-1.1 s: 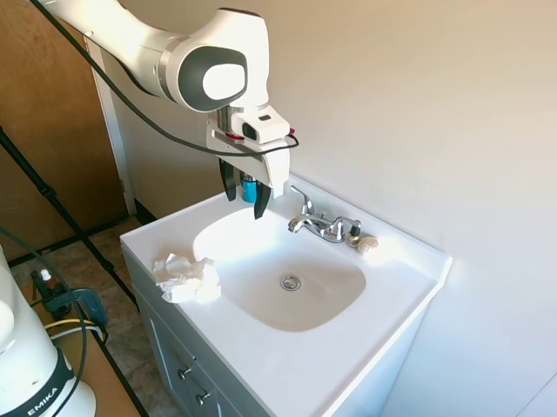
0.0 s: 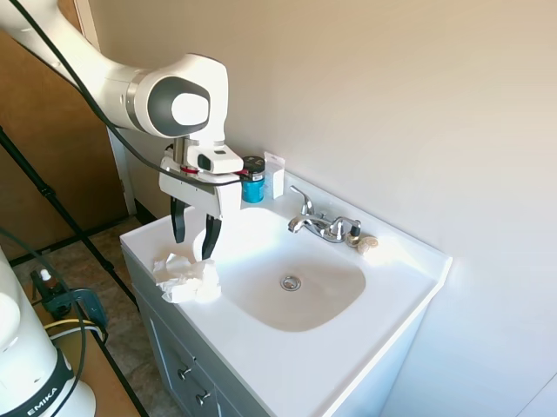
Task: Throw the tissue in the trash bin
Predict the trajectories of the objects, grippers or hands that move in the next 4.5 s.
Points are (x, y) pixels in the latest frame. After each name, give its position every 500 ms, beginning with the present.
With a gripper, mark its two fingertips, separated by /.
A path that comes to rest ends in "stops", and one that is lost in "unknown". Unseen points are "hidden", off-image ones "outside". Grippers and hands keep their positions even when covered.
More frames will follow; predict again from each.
crumpled white tissue: (187, 279) (187, 279) (190, 282) (194, 285) (196, 279) (188, 241) (174, 183) hidden hidden hidden
gripper: (207, 255)/(182, 240) (211, 280)/(188, 264) (214, 287)/(194, 272) (211, 280)/(201, 273) (207, 276)/(206, 275) (199, 215)/(199, 215) (181, 169)/(181, 169) (172, 181)/(172, 181) (171, 187)/(171, 187) (175, 180)/(166, 179)

